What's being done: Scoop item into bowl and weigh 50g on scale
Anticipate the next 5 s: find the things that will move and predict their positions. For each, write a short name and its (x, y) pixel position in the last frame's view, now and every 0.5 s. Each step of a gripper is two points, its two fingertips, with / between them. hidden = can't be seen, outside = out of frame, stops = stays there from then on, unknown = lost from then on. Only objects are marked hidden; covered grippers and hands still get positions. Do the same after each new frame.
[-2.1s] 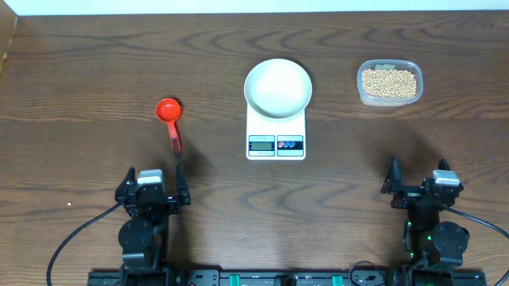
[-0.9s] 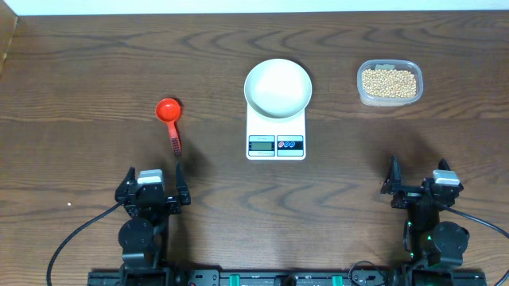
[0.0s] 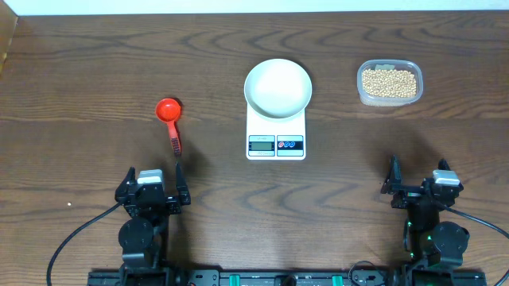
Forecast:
red measuring scoop: (170, 121) (170, 121) (170, 121) (170, 121) (170, 121) (170, 121) (170, 121) (169, 120) (169, 107) (163, 89) (189, 92)
robot's left gripper: (135, 168)/(177, 166) (135, 168)/(177, 166) (137, 164)/(179, 163) (146, 143)/(189, 150) (148, 92)/(188, 103) (159, 97)/(195, 99) (133, 107)/(162, 99) (154, 114)/(161, 112) (151, 101)/(152, 101) (144, 94)/(145, 93) (171, 97)/(172, 96)
robot's right gripper: (393, 158)/(439, 161) (393, 158)/(439, 161) (393, 158)/(439, 161) (393, 158)/(439, 161) (393, 158)/(439, 161) (393, 158)/(439, 161) (393, 158)/(439, 161) (393, 158)/(439, 161) (393, 158)/(439, 161) (393, 158)/(439, 161) (381, 157)/(424, 154)

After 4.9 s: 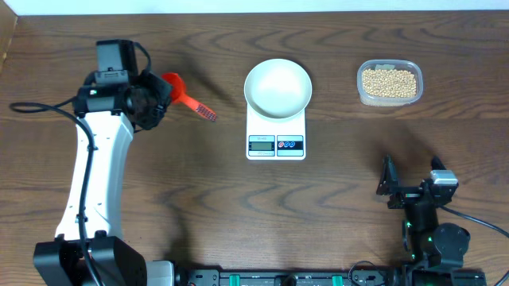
red measuring scoop: (185, 94) (205, 87) (218, 82) (225, 78) (235, 72) (239, 66) (265, 73) (278, 81) (279, 84) stops
robot's left gripper: (166, 99)/(167, 98) (188, 88)/(188, 87) (203, 82)/(204, 81) (209, 78)/(210, 77) (223, 73)/(224, 72) (224, 70)/(224, 69) (250, 78)/(250, 77) (263, 83)/(263, 82) (264, 87)/(264, 86) stops
robot's right gripper: (387, 158)/(431, 158) (365, 165)/(403, 150) (352, 151)/(385, 133) (326, 146)/(358, 128) (319, 130)/(350, 113) (288, 110)/(315, 87) (297, 98)/(314, 88) (299, 95)/(308, 92) (295, 98)/(300, 95) (294, 98)/(297, 97) (293, 98)/(293, 98)

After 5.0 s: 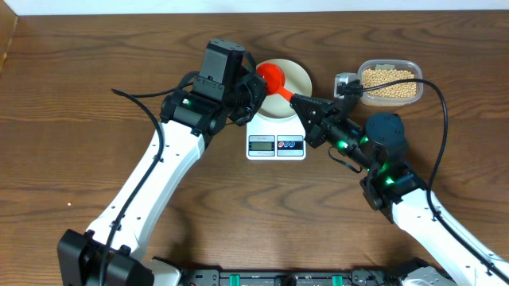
red measuring scoop: (280, 87) (282, 84) (301, 90) (331, 88) (372, 87) (400, 104) (398, 114) (395, 114) (394, 113) stops
robot's left gripper: (265, 90)/(266, 89) (258, 103)/(269, 85) (235, 107)/(253, 93) (227, 109)/(249, 104) (234, 112)/(255, 112) (245, 116)/(267, 118) (251, 119)/(273, 121) (251, 120)/(273, 123) (253, 123)/(275, 126) (253, 123)/(275, 126) (265, 127)/(284, 130)
robot's right gripper: (293, 98)/(293, 98) (295, 97)/(295, 97) (313, 101)/(313, 101) (335, 90)/(335, 90) (386, 94)/(386, 94) (408, 111)/(408, 111) (400, 125)/(400, 125) (400, 125)/(400, 125) (398, 121)/(398, 121) stops

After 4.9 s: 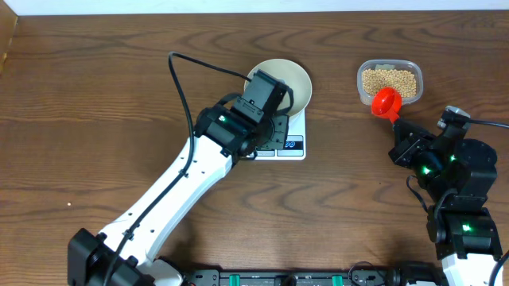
robot's left gripper: (265, 126)/(284, 130) (267, 139)/(278, 141) (279, 144)/(280, 144) (283, 145)/(284, 144) (283, 137)/(284, 137) (281, 140)/(282, 140) (279, 142)/(281, 142) stops

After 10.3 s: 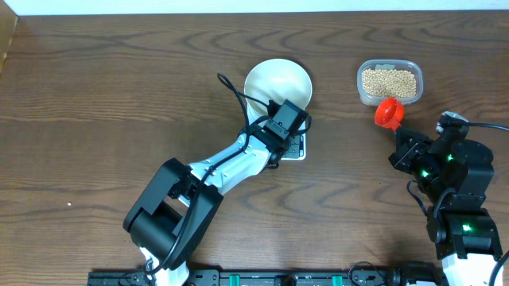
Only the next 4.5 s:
red measuring scoop: (394, 121) (394, 121) (394, 121) (398, 111) (401, 94) (399, 87) (398, 93) stops
robot's left gripper: (285, 144)/(286, 144) (285, 145)/(286, 145) (276, 137)/(278, 137) (240, 113)/(242, 112) (179, 86)/(181, 85) (215, 111)/(216, 112) (243, 130)/(243, 131) (240, 126)/(241, 127) (239, 129)/(241, 130) (232, 123)/(248, 136)
robot's right gripper: (399, 129)/(399, 129) (399, 129)/(399, 129) (399, 129)/(399, 129) (400, 128)/(400, 128) (402, 101)/(402, 101) (403, 95)/(403, 95) (402, 98)/(402, 98) stops

